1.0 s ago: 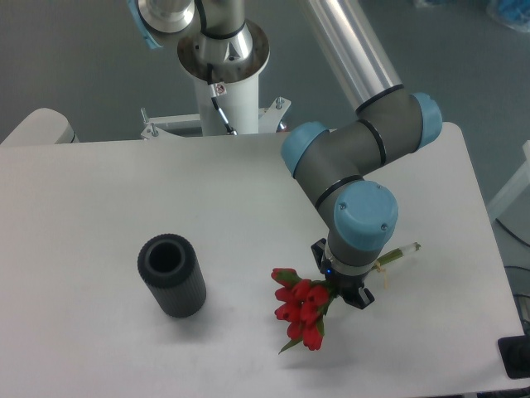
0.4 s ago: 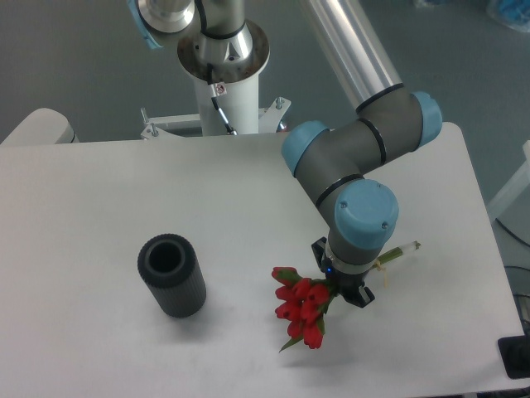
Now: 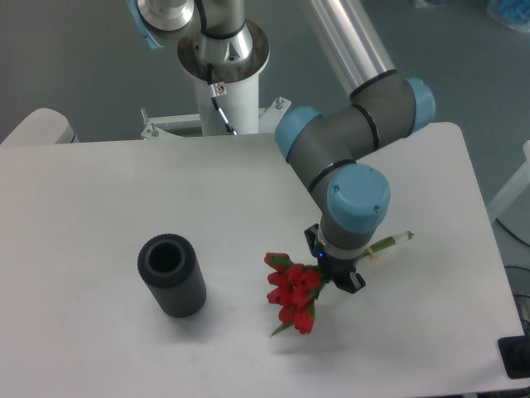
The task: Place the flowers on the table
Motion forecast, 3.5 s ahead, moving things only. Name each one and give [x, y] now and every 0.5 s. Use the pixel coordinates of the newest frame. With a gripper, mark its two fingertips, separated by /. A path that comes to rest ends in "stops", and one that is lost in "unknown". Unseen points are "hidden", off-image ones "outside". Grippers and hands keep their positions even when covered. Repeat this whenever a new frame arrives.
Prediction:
red tulip bouquet: [321, 279] [303, 228] [282, 206] [264, 195] [262, 194] stops
gripper: [330, 278]/[326, 272] [312, 233]/[309, 227] [286, 206]/[285, 200] [269, 199]/[268, 190] [266, 213]/[263, 172] [275, 220]/[272, 180] [299, 238]/[293, 197] [326, 271]/[308, 230]

